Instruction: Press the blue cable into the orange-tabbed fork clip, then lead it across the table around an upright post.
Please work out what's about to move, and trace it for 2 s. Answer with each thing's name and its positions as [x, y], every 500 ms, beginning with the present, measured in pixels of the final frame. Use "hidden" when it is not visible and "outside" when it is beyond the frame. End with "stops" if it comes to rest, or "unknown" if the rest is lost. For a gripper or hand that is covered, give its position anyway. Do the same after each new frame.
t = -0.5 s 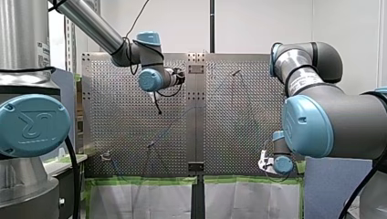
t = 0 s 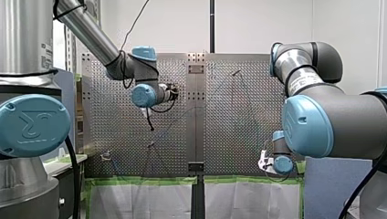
robot's left gripper: [174, 92] [165, 116] [166, 114] stops

